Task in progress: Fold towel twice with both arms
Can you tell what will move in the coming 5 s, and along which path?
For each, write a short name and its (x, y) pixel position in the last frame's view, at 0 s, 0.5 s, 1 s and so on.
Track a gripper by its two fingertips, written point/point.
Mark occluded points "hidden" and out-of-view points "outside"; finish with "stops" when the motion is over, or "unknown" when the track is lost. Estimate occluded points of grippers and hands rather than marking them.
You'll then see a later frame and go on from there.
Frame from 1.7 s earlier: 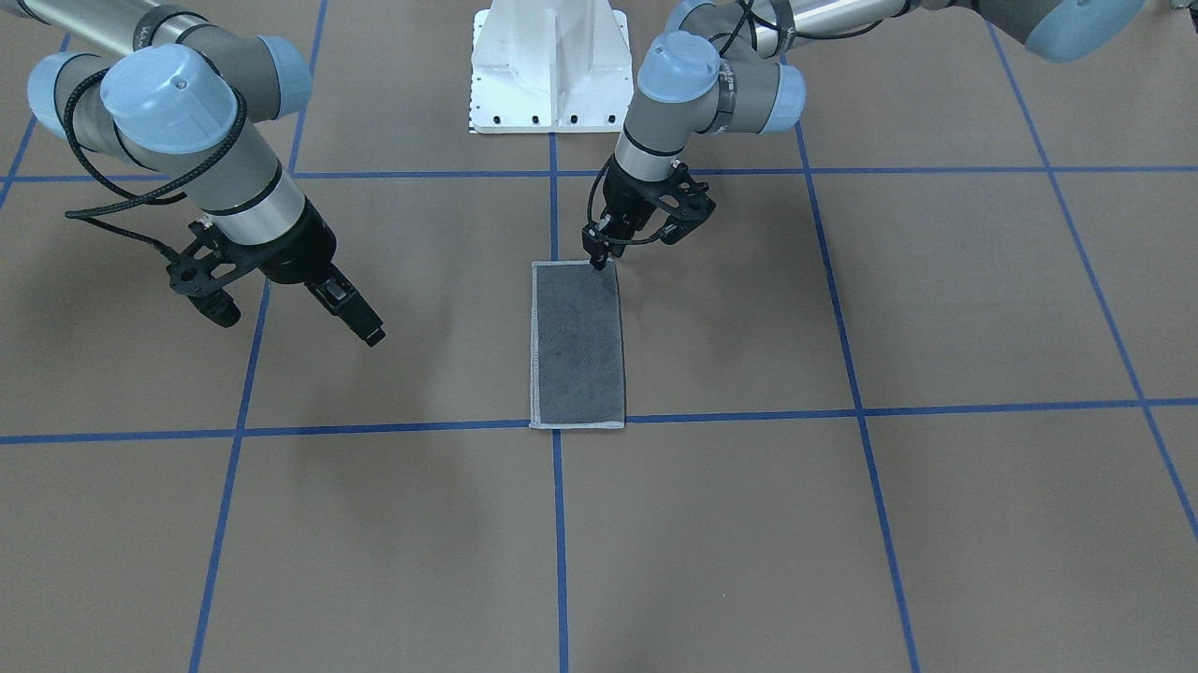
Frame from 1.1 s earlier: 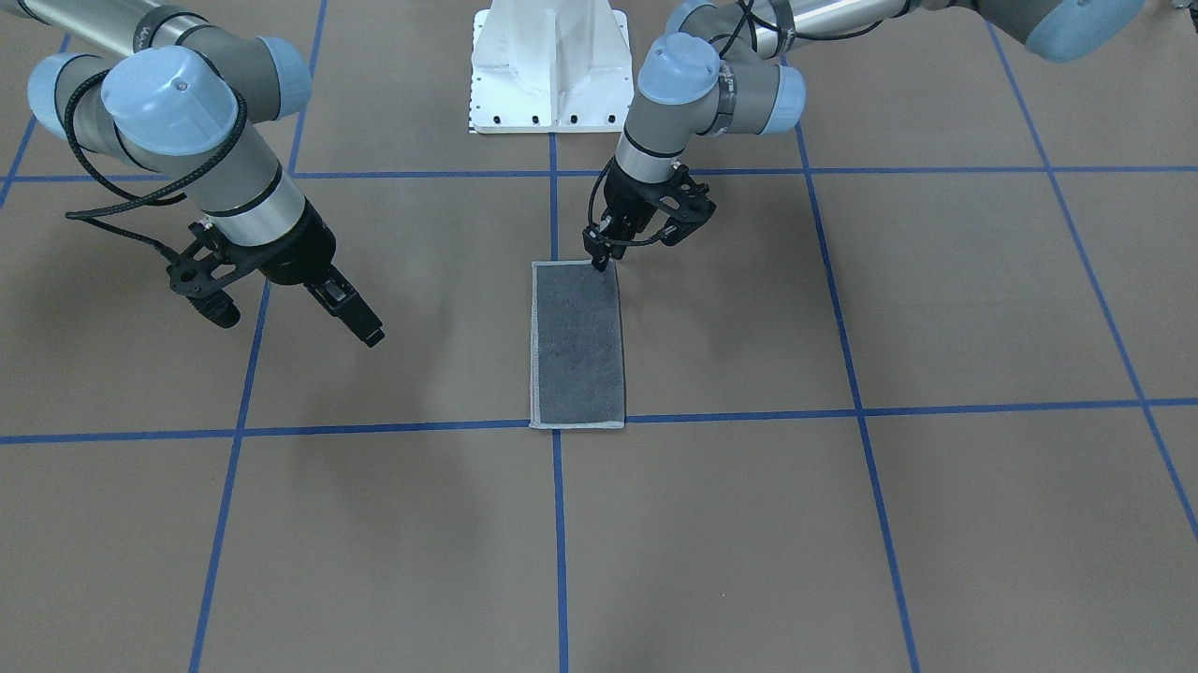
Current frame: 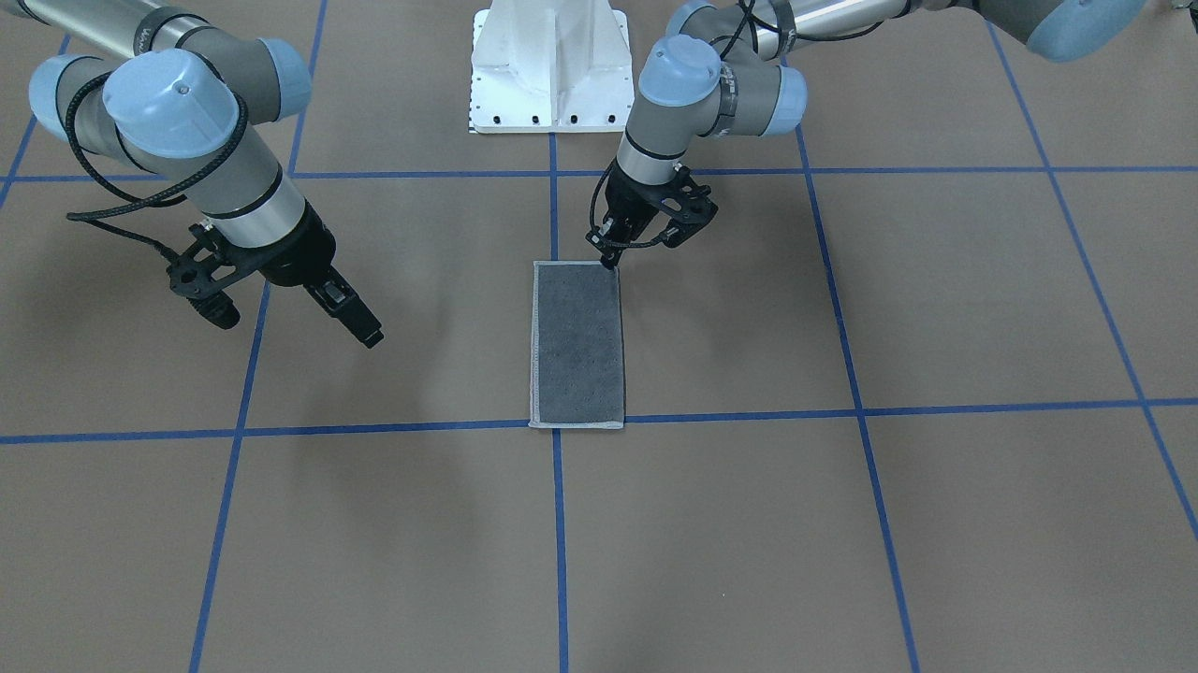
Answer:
grey towel with pink lining: (577, 344) (586, 335) (595, 327) (595, 351) (594, 383) (588, 395) stops
robot's left gripper: (606, 266)/(606, 266) (608, 258)/(608, 258) (634, 247)/(634, 247) (605, 295)/(604, 295) (605, 367)/(605, 367) (587, 381)/(587, 382) (565, 382)/(565, 382) (552, 391)/(552, 391) (549, 404)/(549, 404) (558, 422)/(558, 423) (567, 426)/(556, 435)

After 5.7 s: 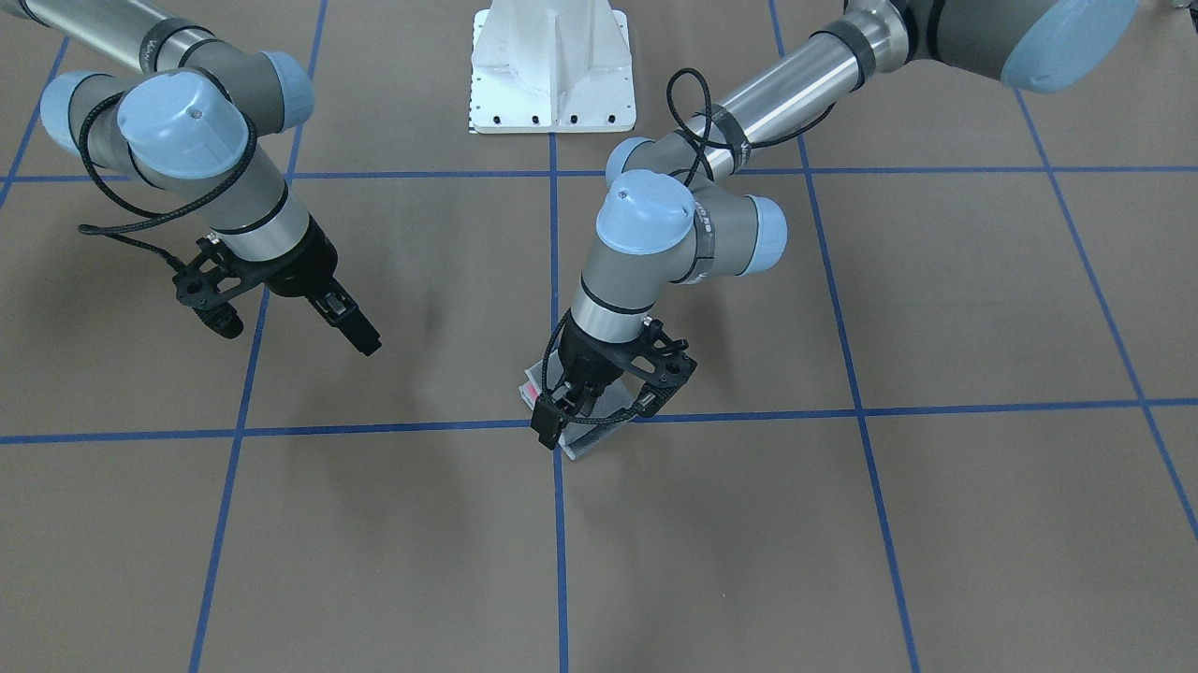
robot's left gripper: (580, 416)/(547, 445) (588, 417)/(556, 446) (614, 413)/(585, 440) (622, 409)/(594, 437) (617, 419)/(588, 449) (603, 426)/(573, 456) (592, 432)/(561, 463) (586, 440)/(555, 470) (581, 447)/(549, 478) (599, 422)/(567, 453) (673, 394)/(645, 424)
robot's right gripper: (373, 347)/(335, 305) (425, 362)/(389, 318) (442, 365)/(406, 321) (446, 363)/(410, 319) (446, 362)/(411, 318) (442, 361)/(406, 318) (431, 365)/(397, 320) (424, 366)/(390, 321) (424, 366)/(390, 321) (469, 354)/(430, 313) (530, 353)/(493, 315)

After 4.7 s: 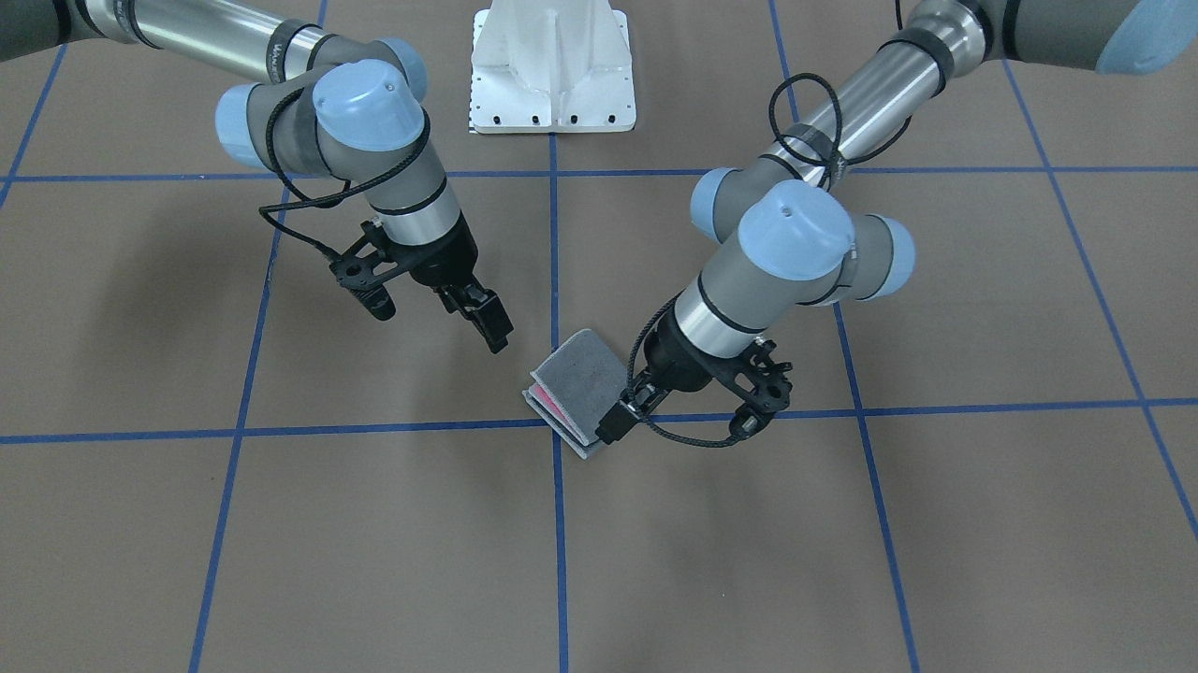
robot's left gripper: (630, 409)/(600, 439) (680, 390)/(653, 421) stops
robot's right gripper: (496, 348)/(456, 310) (543, 364)/(510, 325) (551, 375)/(527, 340) (548, 376)/(531, 350) (549, 383)/(531, 355) (547, 387)/(531, 359) (547, 382)/(531, 353) (545, 381)/(531, 355) (544, 381)/(531, 356) (546, 381)/(534, 358) (544, 375)/(540, 367)

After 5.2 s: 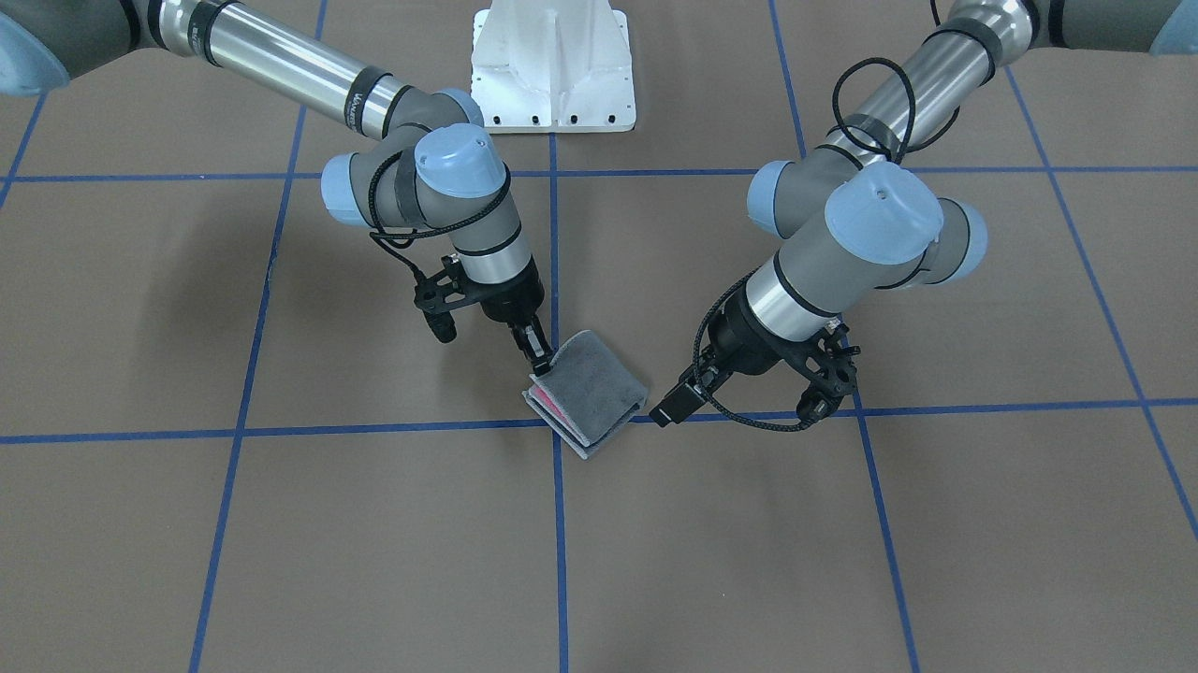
grey towel with pink lining: (584, 393) (582, 396) (581, 399) (578, 406) (575, 413) stops
robot's left gripper: (684, 389)/(657, 420) (684, 389)/(657, 420) (683, 388)/(656, 420) (682, 388)/(655, 420) (683, 390)/(656, 422) (684, 391)/(656, 423) (682, 392)/(655, 424) (647, 387)/(620, 414) (603, 394)/(603, 394) stops
robot's right gripper: (541, 371)/(541, 371) (538, 376)/(538, 376) (533, 383)/(533, 383) (524, 396)/(524, 396) (526, 416)/(526, 416) (523, 436)/(523, 436) (528, 463)/(512, 433) (527, 475)/(500, 426) (493, 492)/(467, 439) (475, 494)/(450, 440) (473, 494)/(448, 440)

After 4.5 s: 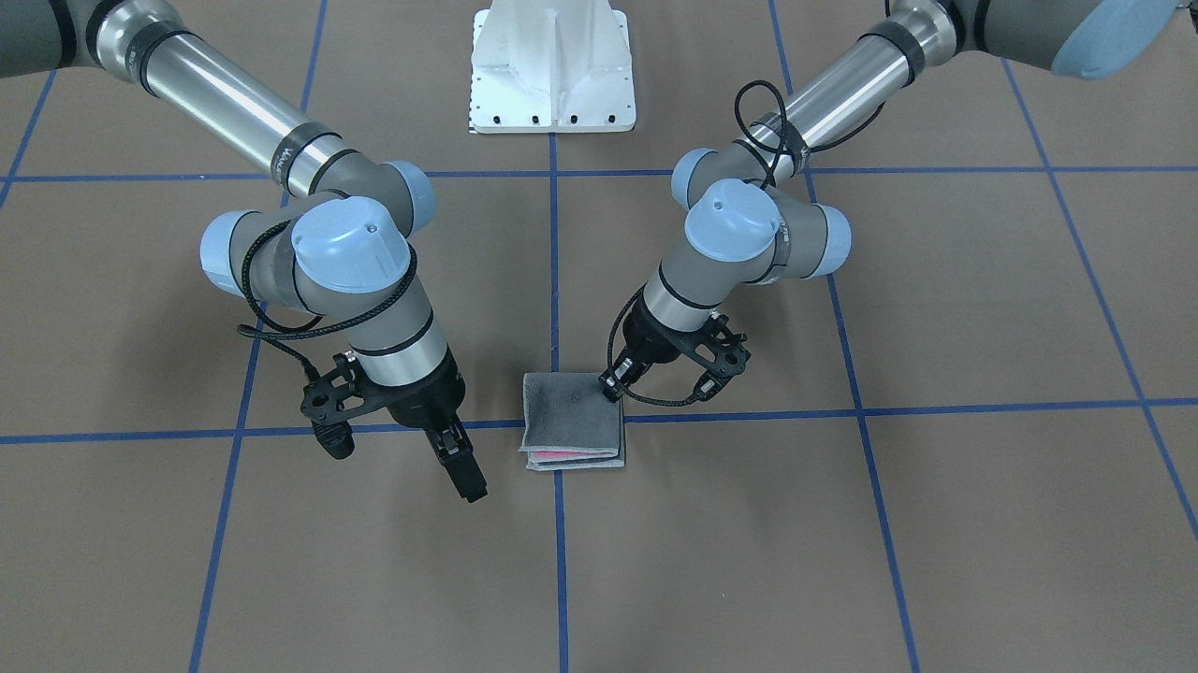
robot's left gripper: (609, 398)/(609, 398) (605, 397)/(605, 397) (585, 398)/(585, 398) (582, 393)/(582, 393) (581, 392)/(581, 392) (567, 392)/(567, 392) (554, 396)/(554, 396) (609, 400)/(585, 423) (816, 384)/(767, 406) (1052, 378)/(991, 376) outside/(1126, 340)
robot's right gripper: (474, 494)/(450, 440) (472, 495)/(448, 440) (460, 494)/(437, 439) (449, 496)/(427, 439) (445, 497)/(423, 440) (442, 499)/(420, 442) (430, 503)/(408, 444) (347, 505)/(320, 449) (240, 462)/(193, 424) (70, 419)/outside outside

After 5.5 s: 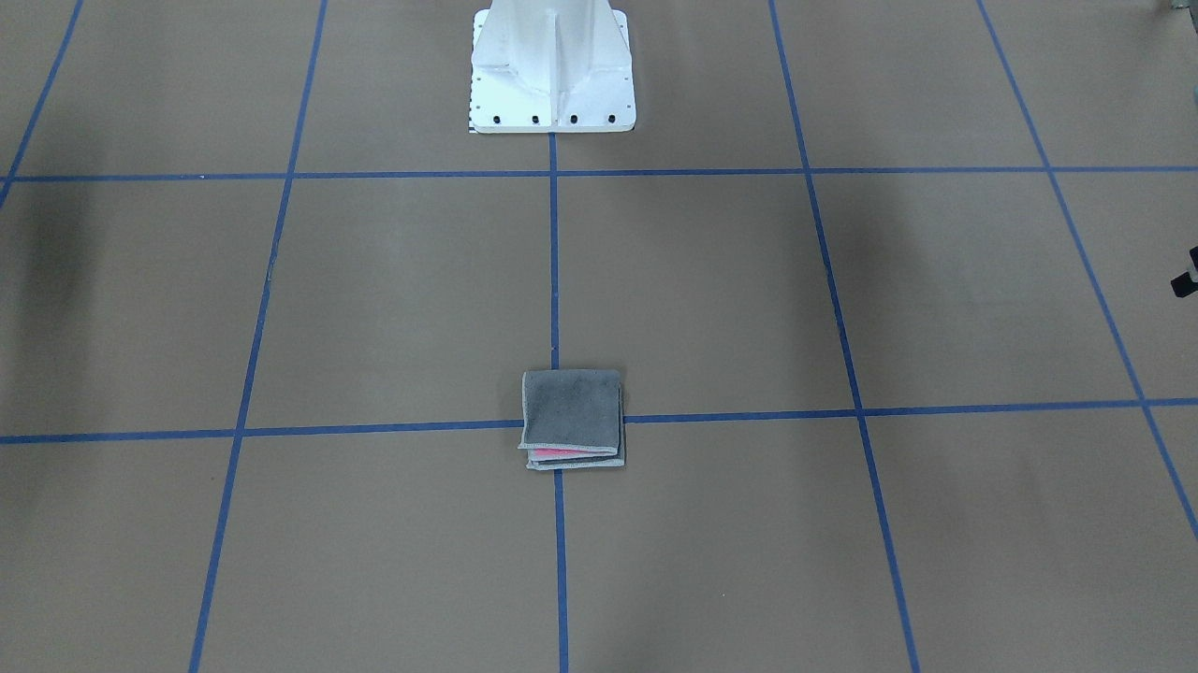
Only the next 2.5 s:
robot's left gripper: outside/(1174, 294) outside/(1176, 255) outside/(1183, 258) stops

